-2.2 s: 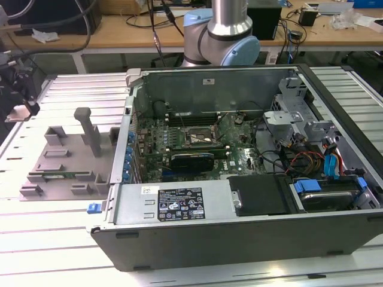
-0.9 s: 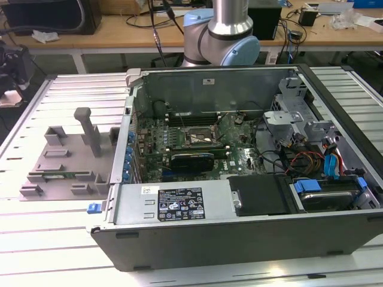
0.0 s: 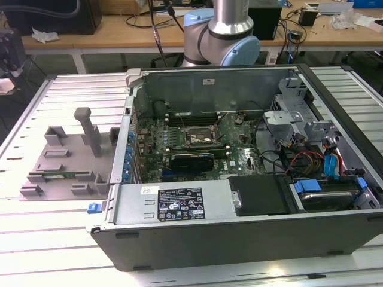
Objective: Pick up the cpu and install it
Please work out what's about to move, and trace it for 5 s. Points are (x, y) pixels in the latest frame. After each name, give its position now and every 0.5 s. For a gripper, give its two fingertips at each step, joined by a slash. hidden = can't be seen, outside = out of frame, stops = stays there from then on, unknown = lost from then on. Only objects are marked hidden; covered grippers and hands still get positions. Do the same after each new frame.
square silver CPU chip: (1, 87) (0, 78) (0, 73) (0, 71) (0, 71) (8, 71) (19, 70) (33, 70) (46, 69) (55, 69) (71, 68)
gripper: (18, 83)/outside (14, 76)/outside (10, 69)/outside (10, 68)/outside (15, 68)/outside (24, 68)/outside (41, 68)/(14, 68) (51, 68)/(25, 68) (63, 68)/(36, 68) (74, 67)/(48, 68) (92, 67)/(66, 67)

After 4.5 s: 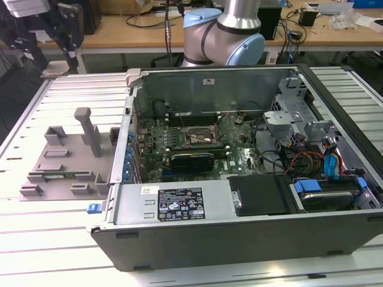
square silver CPU chip: (55, 69) (71, 68) (89, 67) (108, 67) (126, 66) (144, 65) (154, 71) (162, 79) (171, 87) (178, 95) (189, 102)
gripper: (74, 67)/(48, 68) (92, 67)/(66, 67) (102, 67)/(76, 67) (121, 67)/(95, 67) (139, 67)/(114, 67) (159, 67)/(134, 67) (175, 69)/(150, 69) (183, 78)/(159, 77) (185, 88)/(162, 88) (190, 96)/(168, 96) (199, 103)/(178, 103)

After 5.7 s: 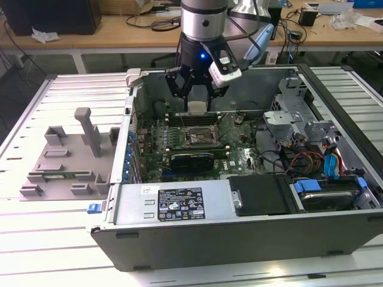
gripper: (207, 109)/(187, 109) (209, 114)/(190, 114) (209, 115)/(190, 115) (209, 115)/(190, 115) (209, 115)/(191, 115) (210, 116)/(191, 114) (210, 116)/(192, 113) (211, 117)/(193, 112) (211, 118)/(194, 112) stops

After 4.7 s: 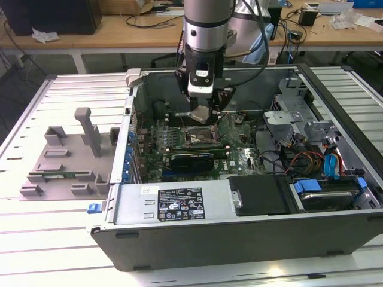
square silver CPU chip: (200, 114) (201, 114) (201, 114) (202, 115) (202, 116) (203, 117) (203, 119) (203, 121) (203, 123) (203, 126) (203, 128)
gripper: (211, 119)/(196, 111) (211, 120)/(197, 111) (211, 122)/(200, 111) (210, 123)/(201, 111) (209, 124)/(203, 111) (208, 125)/(205, 112) (207, 127)/(206, 115) (207, 130)/(206, 118) (207, 134)/(205, 121) (207, 135)/(205, 123) (206, 137)/(204, 125)

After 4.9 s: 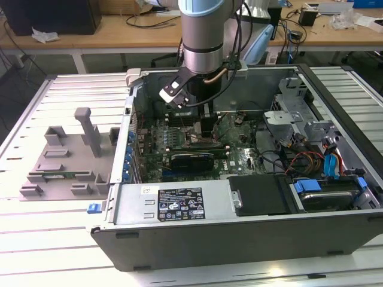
gripper: (206, 137)/(204, 124) (205, 139)/(203, 126) (203, 141)/(202, 129) (202, 142)/(201, 130) (202, 143)/(201, 131) (202, 143)/(201, 131) (202, 143)/(201, 131) (202, 144)/(201, 132) (202, 144)/(201, 130) (202, 141)/(201, 127) (203, 134)/(201, 121)

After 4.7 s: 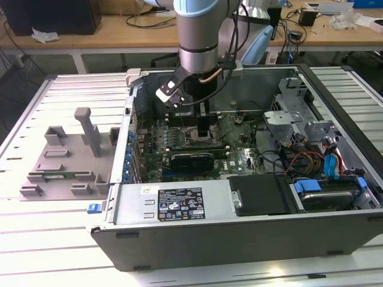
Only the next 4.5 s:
gripper: (203, 137)/(201, 123) (203, 132)/(201, 124) (202, 128)/(202, 128) (202, 125)/(202, 125) (200, 125)/(200, 125) (200, 125)/(200, 125) (199, 125)/(199, 125) (199, 125)/(199, 125) (199, 123)/(199, 123) (199, 120)/(199, 120)

